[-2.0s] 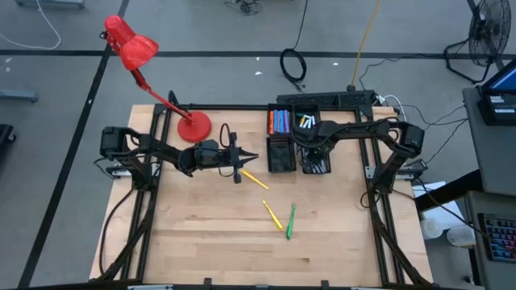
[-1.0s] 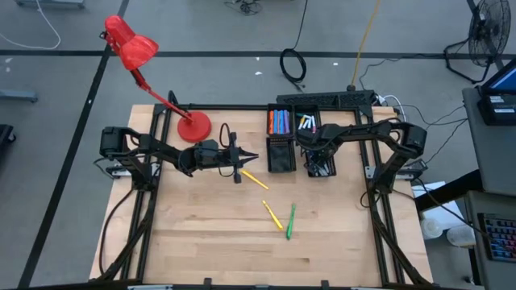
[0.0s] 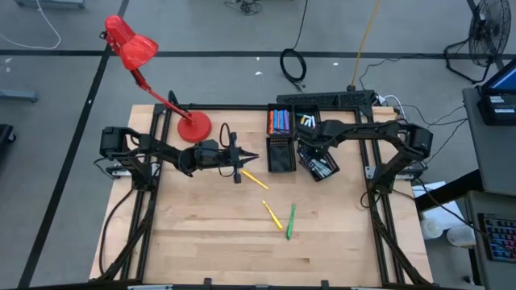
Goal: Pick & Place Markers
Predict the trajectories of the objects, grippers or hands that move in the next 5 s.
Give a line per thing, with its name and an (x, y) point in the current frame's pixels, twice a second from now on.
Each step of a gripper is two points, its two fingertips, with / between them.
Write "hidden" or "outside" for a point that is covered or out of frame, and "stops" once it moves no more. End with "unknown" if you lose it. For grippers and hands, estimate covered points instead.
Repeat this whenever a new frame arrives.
robot's right gripper: (314, 153)/(314, 153) (312, 154)/(314, 151) (312, 157)/(314, 154) (315, 159)/(315, 159) (303, 153)/(303, 153) (311, 160)/(312, 155) (313, 153)/(314, 150) (312, 164)/(314, 161) (313, 162)/(313, 161) (310, 152)/(313, 147) (313, 155)/(315, 152)

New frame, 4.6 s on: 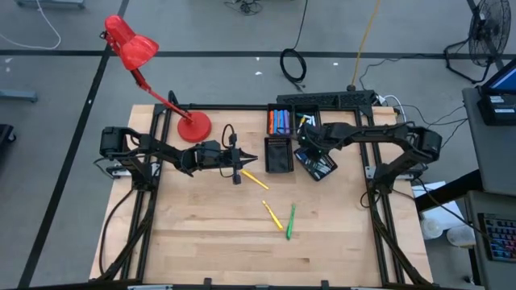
teal marker: (317, 163) (316, 166) (315, 168) (314, 165) (312, 162) hidden (307, 116) stops
robot's right gripper: (310, 152)/(312, 147) (313, 158)/(315, 155) (307, 165)/(308, 162) (308, 159)/(308, 158) (306, 158)/(306, 157) (304, 151)/(304, 150) (301, 115)/(302, 114) (299, 110)/(305, 105) (310, 165)/(310, 165) (327, 185)/(327, 185) (308, 182)/(308, 182)

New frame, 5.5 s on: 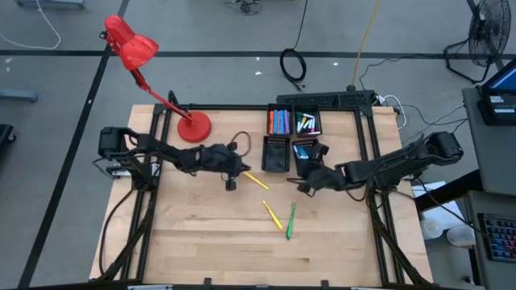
yellow marker: (254, 179) (254, 179) (254, 179) (254, 180) (261, 175) (269, 168) (277, 161) stops
robot's left gripper: (251, 168)/(251, 169) (249, 171)/(248, 177) (250, 171)/(247, 180) (245, 180)/(243, 183) (239, 180)/(238, 182) (271, 154)/(271, 154) (272, 152)/(272, 152) (270, 200)/(264, 211) (280, 215)/(272, 223) (271, 207)/(264, 214) (266, 210)/(265, 211)
robot's right gripper: (296, 158)/(296, 158) (292, 146)/(292, 146) (288, 148)/(288, 148) (289, 148)/(289, 148) (289, 148)/(289, 148) (297, 133)/(297, 133) (293, 142)/(293, 141) (288, 156)/(290, 152) (288, 172)/(290, 167) (289, 179)/(290, 174) (289, 178)/(290, 174)

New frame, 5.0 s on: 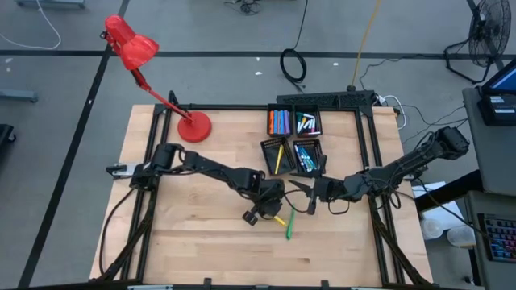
yellow marker: (272, 215) (273, 195) (275, 164) (278, 147) (275, 158) stops
green marker: (291, 222) (291, 222) (291, 222) (291, 222) (291, 222) (291, 222) (291, 222) (290, 221) (276, 223) (235, 234) hidden
robot's left gripper: (266, 210)/(265, 211) (269, 194)/(268, 195) (274, 163)/(274, 164) (272, 151)/(271, 152) (270, 154)/(269, 155) (276, 150)/(272, 156) (285, 211)/(280, 217) (296, 223)/(292, 229) (283, 221)/(281, 224) (256, 217)/(256, 217) (232, 228)/(227, 239)
robot's right gripper: (289, 178)/(290, 174) (289, 179)/(290, 174) (290, 174)/(292, 169) (314, 145)/(318, 142) (315, 147)/(319, 144) (315, 147)/(319, 144) (315, 148)/(319, 145) stops

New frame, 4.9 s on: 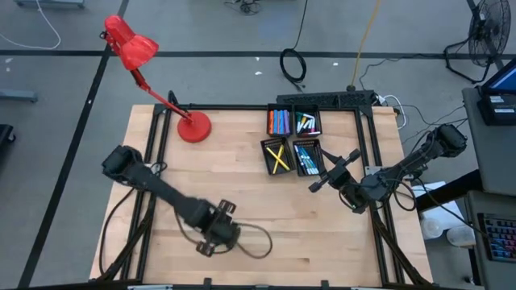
green marker: hidden (234, 240) hidden hidden hidden hidden hidden hidden (250, 209) (267, 161) (276, 155)
robot's left gripper: (228, 226)/(224, 235) (230, 226)/(226, 239) (228, 226)/(226, 239) (235, 229)/(232, 243) (236, 237)/(233, 251) (237, 230)/(234, 243) (236, 216)/(235, 229) (239, 224)/(238, 226) (251, 207)/(251, 208) (270, 160)/(269, 163) (277, 149)/(275, 153)

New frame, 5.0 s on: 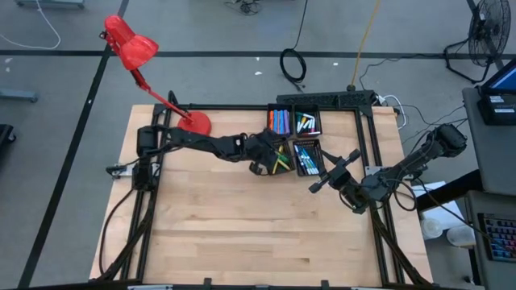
robot's left gripper: (277, 149)/(275, 153) (266, 134)/(266, 144) (214, 161)/(210, 172) (203, 154)/(203, 164) (201, 150)/(202, 158) (203, 154)/(203, 164) (204, 160)/(204, 169) (203, 154)/(204, 164) stops
robot's right gripper: (315, 151)/(319, 148) (318, 150)/(322, 147) (321, 159)/(324, 156) (306, 177)/(308, 173) (328, 173)/(328, 171) (326, 186)/(326, 186) (328, 179)/(328, 179) stops

